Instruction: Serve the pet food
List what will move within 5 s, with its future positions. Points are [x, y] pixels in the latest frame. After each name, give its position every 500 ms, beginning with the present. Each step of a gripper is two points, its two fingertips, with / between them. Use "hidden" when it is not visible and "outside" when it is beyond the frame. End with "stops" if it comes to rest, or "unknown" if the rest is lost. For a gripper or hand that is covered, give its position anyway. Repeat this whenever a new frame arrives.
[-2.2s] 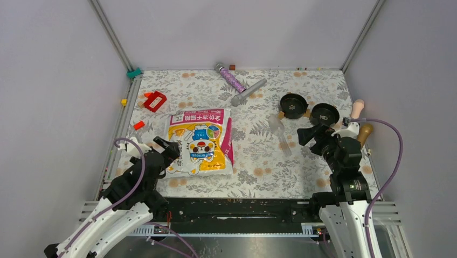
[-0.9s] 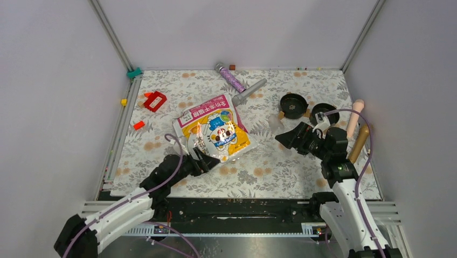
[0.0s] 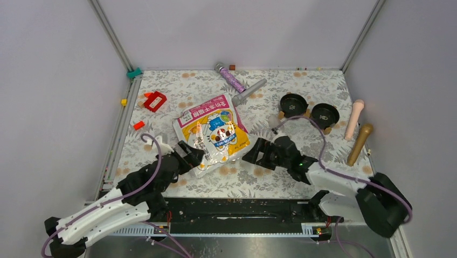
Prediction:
yellow and white pet food bag: [214, 133] [218, 134] [222, 135] [236, 155] [239, 162] [241, 160] [241, 156] [239, 154] stops
robot's left gripper: [187, 158]/[203, 150] [178, 166]/[194, 157] [182, 163]/[199, 156] [192, 153]/[208, 153] [194, 150]/[210, 152] [208, 155]/[225, 158] [205, 155]/[222, 155] stops
robot's right gripper: [243, 158]/[256, 162] [227, 153]/[229, 154] [236, 146]/[236, 146] [246, 140]/[246, 140] [241, 142]/[241, 142] [239, 135]/[239, 135] [244, 126]/[244, 126] [228, 128]/[238, 125] [238, 119]/[252, 113] [238, 120]/[252, 115] [234, 125]/[247, 118]

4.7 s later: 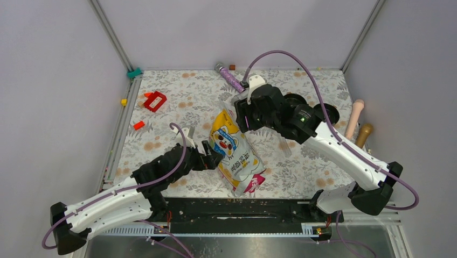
robot's left gripper: [205, 155]/[222, 155] [204, 155]/[222, 155] [204, 155]/[222, 155] [204, 154]/[222, 154] [204, 154]/[222, 154] [206, 149]/[224, 149] [213, 132]/[232, 131] [215, 129]/[233, 127] [216, 129]/[232, 127] [217, 127]/[232, 125] [221, 127]/[230, 126]
robot's right gripper: [237, 122]/[250, 116] [231, 129]/[243, 122] [234, 128]/[247, 121] [242, 126]/[255, 120] [240, 128]/[252, 122] [238, 131]/[249, 125] [238, 134]/[248, 129] [239, 137]/[249, 132] [240, 140]/[249, 135] [239, 141]/[249, 136] [242, 139]/[253, 134]

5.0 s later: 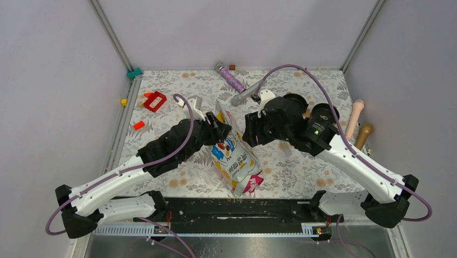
robot's left gripper: [221, 127]/[230, 126] [226, 127]/[230, 126] [229, 130]/[229, 130] [226, 131]/[226, 131] [227, 131]/[227, 131] [228, 130]/[228, 130] [227, 130]/[227, 130] [227, 130]/[227, 130] [227, 130]/[227, 130] [225, 133]/[225, 133] [218, 137]/[219, 136]
robot's right gripper: [243, 138]/[254, 133] [239, 143]/[250, 137] [240, 141]/[250, 136] [245, 149]/[254, 142] [241, 153]/[249, 146] [239, 152]/[247, 145] [241, 153]/[249, 146] [240, 153]/[248, 147] [241, 152]/[249, 145] [244, 148]/[248, 145] [248, 149]/[248, 149]

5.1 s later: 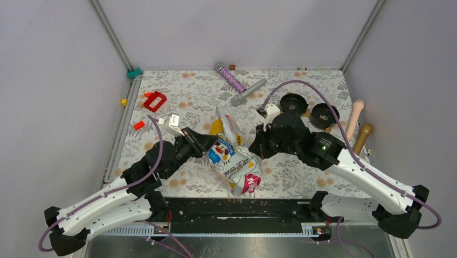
robot's left gripper: [216, 136]/[218, 136] [219, 136]/[223, 135] [220, 136]/[225, 135] [223, 135]/[228, 135] [225, 136]/[227, 135] [222, 136]/[224, 136] [223, 137]/[225, 137] [225, 137]/[226, 137] [223, 140]/[225, 139] [224, 135]/[228, 135] [223, 136]/[225, 136]
robot's right gripper: [249, 149]/[249, 149] [243, 158]/[244, 158] [243, 166]/[249, 159] [248, 156]/[265, 144] stops

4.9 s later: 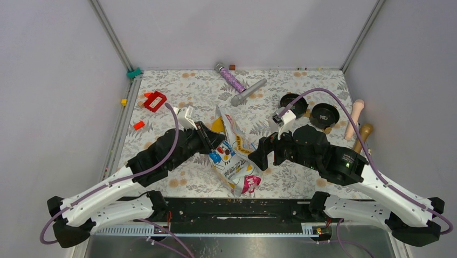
robot's right gripper: [249, 155]/[265, 144] [249, 155]/[265, 144] [249, 155]/[265, 144] [249, 155]/[265, 144] [246, 150]/[264, 139] [236, 140]/[254, 131] [230, 139]/[247, 131] [235, 136]/[240, 133] [236, 135]/[240, 133] [230, 134]/[236, 131] [228, 132]/[234, 129]

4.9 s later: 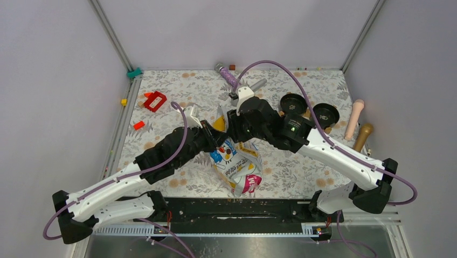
yellow and white pet food bag: [236, 154] [236, 154] [236, 153] [238, 153] [238, 153] [238, 153] [238, 153] [239, 154] [242, 155] [245, 156] [237, 155]
robot's left gripper: [226, 134]/[227, 134] [228, 134]/[228, 134] [230, 133]/[230, 133] [233, 132]/[233, 132] [234, 132]/[234, 132] [234, 133]/[234, 133] [234, 133]/[234, 133] [233, 134]/[233, 134] [235, 138]/[236, 138] [233, 138]/[234, 137] [219, 139]/[225, 139]
robot's right gripper: [228, 133]/[234, 130] [224, 128]/[231, 125] [226, 127]/[234, 124] [232, 127]/[239, 124] [233, 127]/[239, 124] [234, 127]/[239, 125] [236, 126]/[239, 125] [233, 124]/[237, 122] [243, 126]/[246, 124] [252, 127]/[252, 127] [232, 136]/[232, 136]

